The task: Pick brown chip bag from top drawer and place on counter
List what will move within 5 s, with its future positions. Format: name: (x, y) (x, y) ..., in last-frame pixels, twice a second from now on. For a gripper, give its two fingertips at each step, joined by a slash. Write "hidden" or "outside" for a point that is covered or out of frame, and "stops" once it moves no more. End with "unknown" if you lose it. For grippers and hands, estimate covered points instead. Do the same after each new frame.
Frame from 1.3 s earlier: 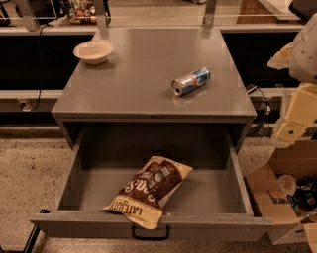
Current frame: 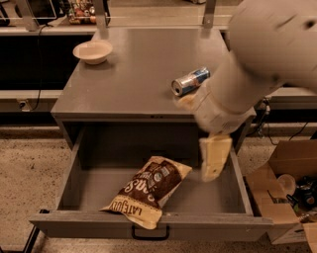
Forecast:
brown chip bag: (147, 191) (147, 191) (147, 191) (147, 191) (147, 193) (145, 195) (135, 194) (114, 165) (91, 130) (73, 101) (76, 81)
grey drawer with black handle: (154, 182) (154, 182) (154, 182) (154, 182) (154, 182) (154, 186) (154, 191) stops
robot gripper: (177, 103)/(207, 179) (169, 111)/(202, 185) (150, 130)/(194, 188) (133, 156)/(188, 193) (137, 179)/(180, 199) (134, 183)/(165, 196) (128, 183)/(144, 191) (109, 150)/(125, 160) (86, 111)/(106, 124) (69, 82)/(87, 97) (73, 62)/(86, 79)

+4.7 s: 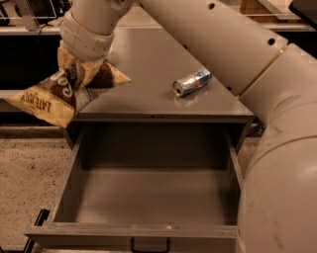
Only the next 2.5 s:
brown chip bag: (67, 91) (80, 75) (94, 59) (94, 57) (96, 69) (98, 81)
robot gripper: (63, 72)/(80, 88) (78, 57)/(90, 73) (93, 42)/(103, 58) (92, 41)/(102, 56) (87, 39)/(105, 62) (82, 37)/(107, 67)

